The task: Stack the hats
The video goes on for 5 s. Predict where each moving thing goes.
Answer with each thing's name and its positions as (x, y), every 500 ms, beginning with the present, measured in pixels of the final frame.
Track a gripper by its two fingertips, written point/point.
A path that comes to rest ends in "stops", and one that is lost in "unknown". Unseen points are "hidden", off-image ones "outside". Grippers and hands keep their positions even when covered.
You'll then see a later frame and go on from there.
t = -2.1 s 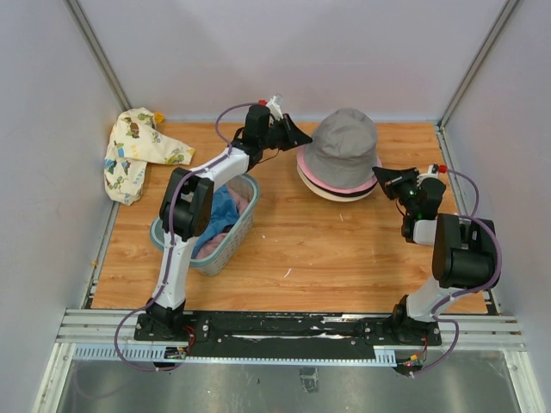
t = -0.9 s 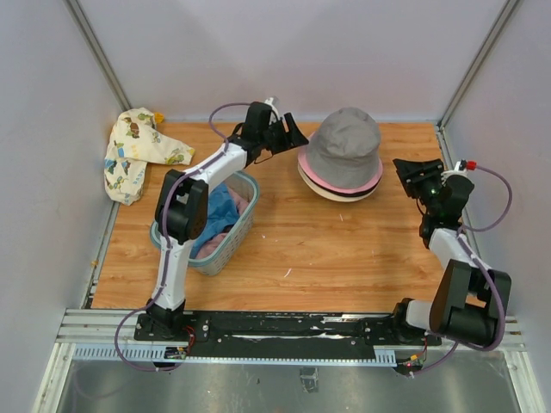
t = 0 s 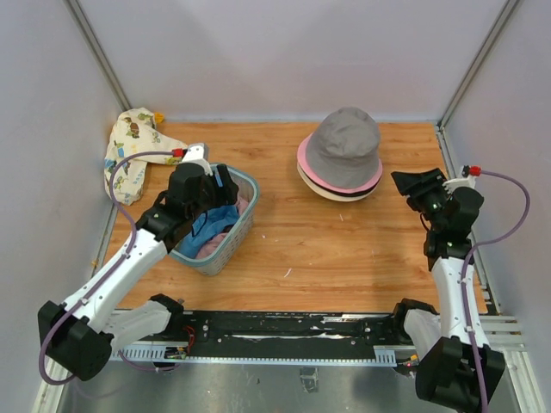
blue bucket hat: (212, 219) (212, 219) (212, 218) (209, 202) (222, 189) (258, 190) (271, 183) (280, 175) (287, 158) (293, 130) (323, 116)
robot's left gripper: (214, 188)/(236, 185) (209, 205)/(231, 202) (222, 205)/(227, 205) (218, 191)/(218, 191) (219, 173)/(219, 173) (250, 173)/(250, 173) (265, 170)/(265, 170) (272, 164)/(272, 164) (265, 147)/(265, 147) (269, 116)/(269, 116) (302, 88)/(302, 88)
robot's right gripper: (394, 173)/(401, 182) (383, 177)/(391, 185) (382, 178)/(390, 186) (375, 177)/(385, 183) (336, 176)/(348, 176) (309, 176)/(319, 170) (301, 183)/(309, 174) (299, 184)/(301, 180) (304, 177)/(305, 177) (311, 130)/(311, 130) (345, 111)/(345, 111)

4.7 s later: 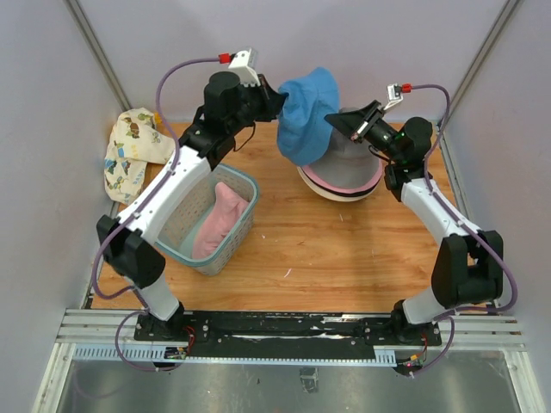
blue bucket hat: (307, 116) (331, 117) (340, 124) (345, 130) (346, 137) (346, 141) stops
robot's left gripper: (285, 98)/(285, 98) (308, 90)/(309, 90) (308, 96)/(320, 96) (298, 122)/(313, 121) (292, 127)/(306, 124) (298, 125)/(311, 121) (303, 134)/(314, 129) (299, 141)/(308, 134) (300, 134)/(307, 126) (306, 140)/(312, 132) (312, 135)/(312, 135)
robot's right gripper: (327, 116)/(327, 116) (355, 113)/(355, 113) (373, 122)/(373, 123) (380, 132)/(379, 133) (378, 146)/(378, 146) (380, 154)/(380, 154) stops

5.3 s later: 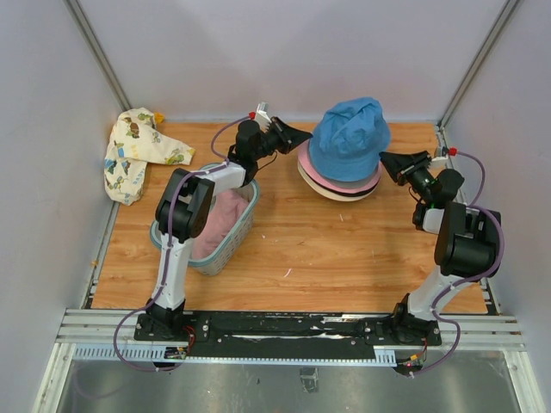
blue bucket hat: (350, 140) (350, 140) (350, 140) (349, 140) (349, 140) (348, 144) (346, 148) (345, 150) (345, 151) (345, 149) (344, 146)
robot's left gripper: (311, 135)/(311, 135) (311, 136)/(311, 136) (311, 138)/(311, 138) (311, 138)/(311, 138) (311, 139)/(311, 139) (310, 141)/(310, 141) (310, 141)/(310, 141) (310, 143)/(310, 143) (309, 142)/(309, 142) (309, 145)/(309, 145) (310, 154)/(310, 154)
robot's right gripper: (382, 153)/(382, 156) (393, 148)/(392, 154) (396, 132)/(394, 138) (391, 134)/(390, 139) (387, 133)/(387, 135) (386, 141)/(386, 141) (381, 148)/(381, 149) (379, 151)/(379, 151) (379, 154)/(379, 154) (376, 147)/(376, 147) (367, 137)/(368, 137)

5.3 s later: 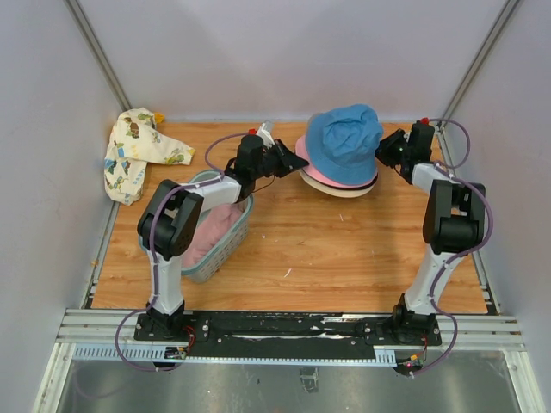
light pink bucket hat: (210, 231) (208, 233) (208, 233) (208, 233) (208, 233) (208, 232) (212, 226) (216, 219) (219, 209) (230, 181) (254, 167)
teal plastic basket: (198, 227) (195, 230) (195, 230) (195, 230) (195, 230) (195, 229) (199, 227) (202, 225) (207, 222) (214, 217) (214, 217)
robot's left gripper: (307, 163)/(308, 163) (302, 169)/(307, 166) (297, 148)/(307, 143) (296, 129)/(305, 124) (237, 141)/(252, 138) (211, 194)/(228, 194) (219, 213)/(234, 214) (236, 223)/(236, 223) (219, 178)/(219, 178) (218, 156)/(218, 156) (253, 139)/(253, 139)
robot's right gripper: (368, 147)/(371, 151) (380, 153)/(385, 159) (400, 151)/(407, 159) (389, 165)/(394, 172) (350, 170)/(360, 172) (319, 181)/(331, 181) (315, 179)/(328, 179) (318, 178)/(332, 177) (320, 177)/(334, 177) (309, 172)/(323, 170) (301, 177)/(316, 168)

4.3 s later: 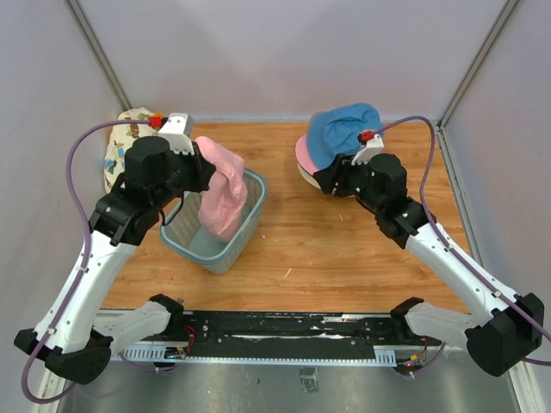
light pink bucket hat: (221, 188) (246, 168) (269, 166) (242, 169) (233, 162) (232, 159) (231, 158) (231, 160) (231, 163) (231, 165) (235, 173)
robot's left gripper: (214, 166)/(214, 166) (234, 142)/(234, 142) (254, 141)/(254, 141) (224, 132)/(224, 132) (217, 124)/(217, 124) (215, 121)/(215, 121) (217, 122)/(217, 122) (222, 125)/(222, 125) (219, 125)/(219, 125) (214, 125)/(214, 125) (209, 126)/(209, 126)
robot's right gripper: (315, 174)/(328, 173) (303, 174)/(318, 167) (303, 183)/(319, 173) (291, 191)/(303, 186) (272, 200)/(277, 194) (273, 201)/(279, 198) (269, 198)/(275, 196) (264, 193)/(267, 192) (263, 192)/(264, 192) (259, 197)/(259, 198) (254, 198)/(253, 199)

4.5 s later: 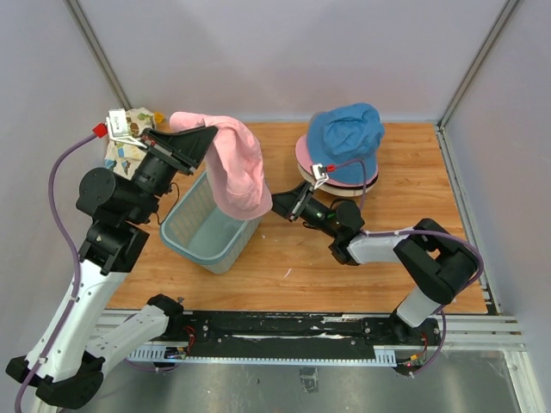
light pink bucket hat: (231, 165) (235, 173) (239, 181) (240, 187) (230, 199) (217, 215) stops
robot's left gripper: (214, 125)/(214, 125) (209, 126)/(209, 126) (206, 140)/(207, 140) (203, 171)/(215, 167) (194, 181)/(212, 176) (187, 186)/(204, 180) (198, 194)/(209, 190) (208, 199)/(219, 196) (217, 198)/(230, 195) (219, 196)/(234, 193) (225, 189)/(231, 188)
robot's right gripper: (258, 197)/(258, 198) (253, 198)/(252, 199) (248, 192)/(243, 192) (236, 187)/(233, 189) (230, 186)/(227, 188) (226, 185)/(224, 188) (225, 190)/(225, 193) (234, 191)/(242, 190) (233, 194)/(240, 193) (238, 196)/(239, 196) (234, 204)/(235, 204)

